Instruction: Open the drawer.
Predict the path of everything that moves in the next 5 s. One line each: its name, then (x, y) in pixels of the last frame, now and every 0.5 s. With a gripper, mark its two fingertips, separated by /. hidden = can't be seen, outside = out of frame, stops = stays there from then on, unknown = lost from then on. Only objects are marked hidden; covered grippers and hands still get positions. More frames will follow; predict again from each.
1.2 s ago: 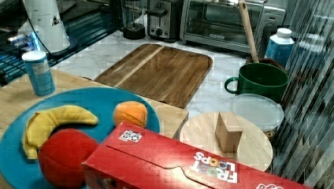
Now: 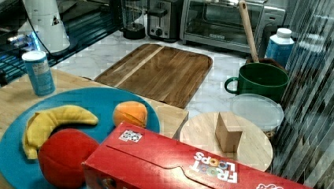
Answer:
black robot gripper: outside outside (128, 14)/(153, 14) (130, 28)/(155, 25) (130, 42)/(155, 37) (126, 55)/(151, 49) (125, 67)/(150, 59) (126, 75)/(151, 65) (121, 83)/(145, 74) (113, 90)/(137, 82) (112, 94)/(135, 87)

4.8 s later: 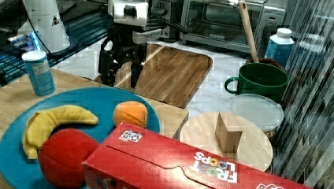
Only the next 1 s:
black robot gripper: (109, 94)/(133, 88) (116, 93)/(140, 87) (124, 92)/(147, 86)

